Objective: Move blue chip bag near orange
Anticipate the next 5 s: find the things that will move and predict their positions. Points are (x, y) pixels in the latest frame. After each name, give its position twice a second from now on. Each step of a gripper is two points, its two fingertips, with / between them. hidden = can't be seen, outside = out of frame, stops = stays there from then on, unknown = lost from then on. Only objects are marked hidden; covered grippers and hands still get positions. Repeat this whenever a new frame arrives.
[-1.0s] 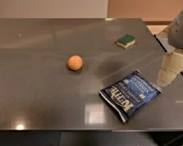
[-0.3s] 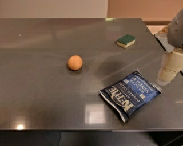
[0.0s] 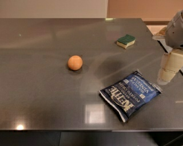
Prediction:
blue chip bag: (130, 95) (130, 95) (130, 95) (130, 95) (130, 95) (130, 95) (129, 97) (124, 94) (115, 87) (107, 79) (103, 75)
robot gripper: (153, 38)/(161, 84) (145, 46)/(160, 87) (141, 56)/(160, 94) (137, 65)/(162, 103) (132, 71)/(161, 111) (129, 76)/(154, 109) (128, 82)/(144, 102) (123, 79)/(135, 94) (115, 73)/(124, 84) (107, 66)/(116, 77) (103, 63)/(111, 73)

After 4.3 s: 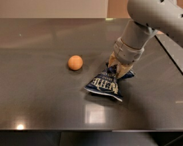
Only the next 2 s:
blue chip bag: (109, 80) (104, 76) (100, 73) (97, 71) (96, 71)
robot gripper: (109, 67)/(117, 78) (104, 64)/(112, 74) (100, 61)/(107, 71) (95, 57)/(105, 70) (89, 52)/(110, 76)

